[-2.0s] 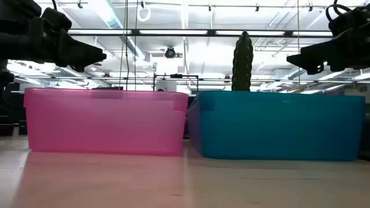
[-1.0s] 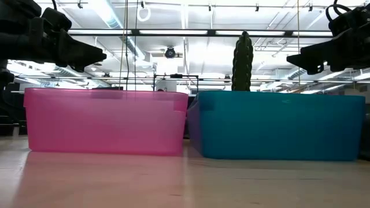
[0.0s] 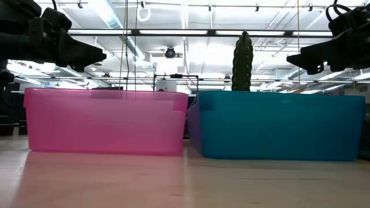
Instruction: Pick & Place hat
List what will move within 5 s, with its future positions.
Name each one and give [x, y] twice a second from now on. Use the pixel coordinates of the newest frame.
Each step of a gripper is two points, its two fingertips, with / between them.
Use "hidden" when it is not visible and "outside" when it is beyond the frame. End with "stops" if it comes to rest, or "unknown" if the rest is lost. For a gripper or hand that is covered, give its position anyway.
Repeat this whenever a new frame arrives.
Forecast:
robot's right gripper: [295, 49]/[283, 56] [295, 49]/[283, 56] [295, 49]/[283, 56] [295, 49]/[283, 56] [295, 49]/[283, 56] [295, 49]/[283, 56] [295, 49]/[283, 56] [295, 49]/[283, 56] [295, 46]/[283, 47] outside outside

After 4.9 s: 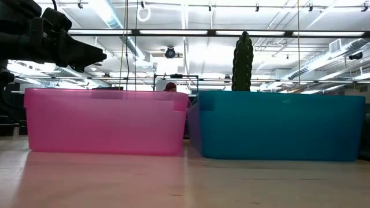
robot's right gripper: outside outside outside outside outside outside outside/[345, 34] outside/[360, 70] outside/[363, 67] outside outside

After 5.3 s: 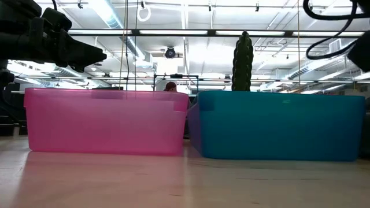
dark flat cap: [365, 140] [365, 105] [332, 45] [274, 61] [258, 100] [266, 123] [275, 138] stops
robot's right gripper: outside outside [349, 20]/[349, 21] [270, 43]/[270, 43] [258, 85]/[258, 85] [255, 92]/[251, 97] [274, 85]/[267, 96] [268, 76]/[267, 81] [270, 85]/[275, 87] [268, 109]/[276, 111] [268, 118]/[276, 120]

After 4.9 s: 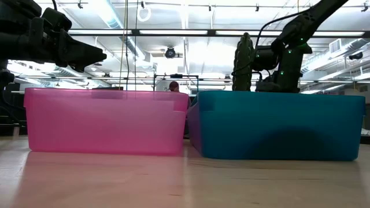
dark flat cap: hidden hidden [283, 113] [294, 97] [279, 68] [259, 59] [256, 64] [256, 85] [251, 109] stops
robot's right gripper: [269, 118]/[277, 119] [271, 121]/[276, 122] [278, 116]/[278, 116] [280, 82]/[280, 82] [269, 50]/[269, 50] [258, 39]/[258, 39] [257, 45]/[257, 45] [256, 70]/[256, 70] [258, 96]/[256, 96] [263, 80]/[251, 85] [231, 56]/[226, 60]

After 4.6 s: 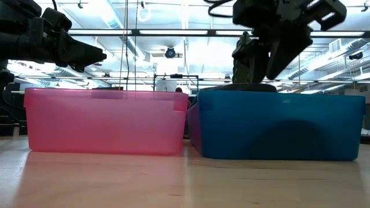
robot's right gripper: [262, 73]/[248, 79] [226, 56]/[222, 60] [218, 48]/[217, 52] [216, 59]/[216, 61] [215, 65]/[216, 66] [216, 66]/[216, 67] [213, 64]/[213, 64] [207, 78]/[204, 77] [209, 101]/[203, 99] [208, 116]/[202, 114] [205, 117]/[205, 117]

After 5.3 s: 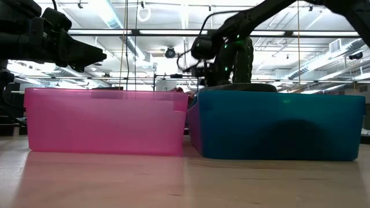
dark flat cap: [275, 138] [275, 138] [275, 138] [275, 138] [275, 138] [275, 138] [282, 137] [286, 136] stops
dark flat cap: [251, 111] [251, 111] [251, 111] [251, 111] [251, 111] [251, 111] [265, 121] [272, 126] [272, 126] [270, 122] [269, 120]
dark flat cap: [202, 114] [201, 78] [218, 75] [233, 75] [248, 74] [251, 76] [251, 102] [251, 114] [251, 114] [247, 106] [245, 103]
teal plastic bin: [277, 125] [277, 125] [277, 125] [277, 125] [277, 125] [277, 125] [282, 125] stops
robot's right gripper: [206, 105]/[205, 105] [205, 66]/[205, 66] [216, 60]/[216, 60] [229, 55]/[229, 55] [237, 52]/[237, 52] [236, 57]/[236, 57] [239, 96]/[239, 96] [236, 99]/[236, 99] [233, 100]/[234, 101] [222, 82]/[223, 90] [225, 80]/[226, 89]

